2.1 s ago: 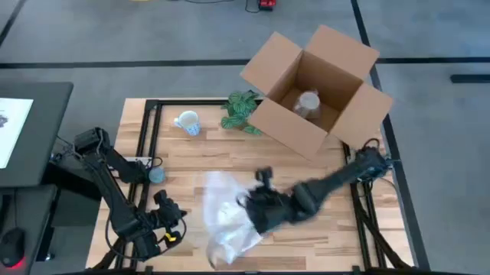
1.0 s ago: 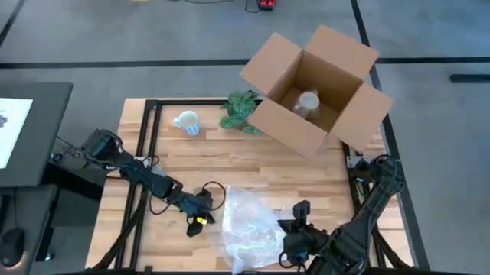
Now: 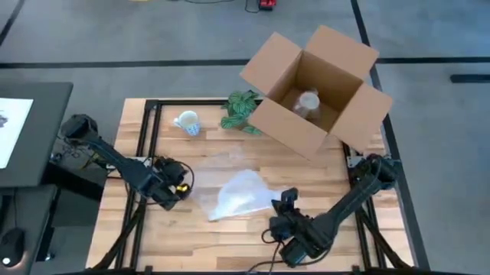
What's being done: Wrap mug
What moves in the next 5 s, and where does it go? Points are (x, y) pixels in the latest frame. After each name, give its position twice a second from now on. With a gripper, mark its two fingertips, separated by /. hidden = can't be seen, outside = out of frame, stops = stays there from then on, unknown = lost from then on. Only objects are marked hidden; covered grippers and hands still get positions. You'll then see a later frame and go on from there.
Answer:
white and blue mug: (188, 123) (188, 123) (188, 123) (188, 123) (188, 123) (188, 123) (188, 123) (188, 122) (221, 168) (241, 180) (241, 180)
clear bubble wrap sheet: (234, 185) (242, 194) stops
left gripper: (189, 186)/(188, 189) (204, 189)/(203, 193) (207, 187)/(206, 191) (201, 180)/(199, 184) (201, 162)/(198, 168) (194, 126)/(189, 133) (192, 118)/(187, 124) (192, 118)/(189, 122) (223, 164)/(219, 169) (244, 176)/(241, 181) (238, 173)/(234, 181)
right gripper: (272, 200)/(273, 203) (287, 214)/(287, 218) (301, 222)/(300, 227) (306, 216)/(304, 228) (277, 217)/(275, 228) (273, 220)/(271, 231) (272, 220)/(271, 231) (273, 220)/(272, 231) (279, 218)/(279, 229) stops

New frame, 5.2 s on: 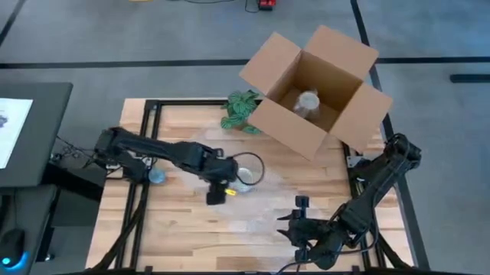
clear bubble wrap sheet: (246, 195) (246, 195) (246, 195) (247, 194) (253, 198) (261, 206) (261, 208) (264, 207) (267, 200) stops
left gripper: (235, 172)/(231, 181) (205, 142)/(202, 152) (200, 135)/(194, 143) (208, 137)/(201, 142) (226, 145)/(225, 148) (250, 174)/(249, 176) (258, 195)/(257, 199) (258, 206)/(253, 216) (259, 191)/(256, 204) (248, 181)/(247, 193) (201, 167)/(198, 183)
right gripper: (276, 219)/(276, 230) (275, 221)/(275, 232) (273, 222)/(273, 233) (272, 220)/(272, 231) (268, 214)/(267, 225) (266, 209)/(264, 219) (268, 207)/(265, 217) (267, 208)/(265, 218) (265, 204)/(262, 214) (260, 201)/(256, 210) (242, 172)/(243, 179)

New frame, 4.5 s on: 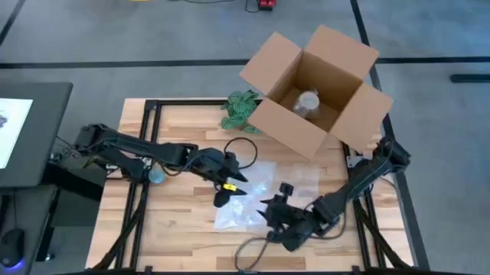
left gripper: (248, 181)/(247, 193) (201, 167)/(198, 183) (196, 172)/(194, 188) (197, 177)/(194, 192) (198, 178)/(194, 192) stops
right gripper: (260, 201)/(256, 210) (242, 172)/(243, 179) (241, 176)/(243, 180) (240, 177)/(241, 180) (239, 177)/(240, 180) (239, 176)/(240, 179) (240, 174)/(241, 177) (239, 176)/(241, 179) (238, 177)/(240, 180) (240, 175)/(242, 178) (244, 177)/(246, 180)

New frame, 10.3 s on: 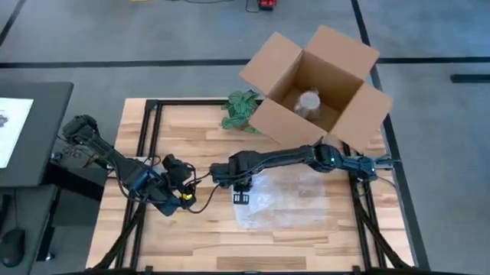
left gripper: (201, 181)/(197, 196) (204, 185)/(199, 199) (207, 188)/(201, 203) (208, 190)/(202, 205) (209, 189)/(203, 204) (208, 189)/(202, 204) (207, 189)/(202, 204) (207, 189)/(202, 204) (208, 188)/(203, 204) (210, 185)/(205, 201) (215, 182)/(210, 198)
right gripper: (242, 179)/(243, 182) (242, 178)/(243, 182) (242, 178)/(243, 181) (243, 176)/(244, 179) (245, 172)/(246, 175) (243, 175)/(245, 179) (243, 178)/(244, 181) (245, 176)/(246, 179) (251, 179)/(253, 183) (269, 202)/(272, 212) (267, 203)/(270, 213)

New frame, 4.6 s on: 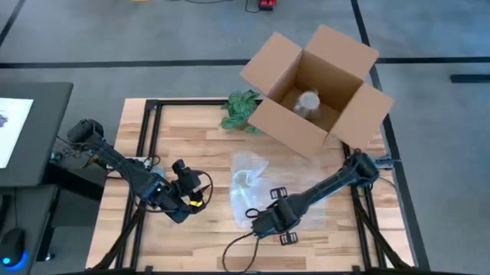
right gripper: (273, 207)/(276, 218) (266, 202)/(269, 211) (262, 193)/(265, 203) (279, 204)/(281, 210) (277, 194)/(279, 197) (265, 188)/(266, 191) (253, 182)/(254, 185) (245, 179)/(247, 182) (244, 178)/(246, 181) (245, 173)/(247, 176) (243, 173)/(244, 176)

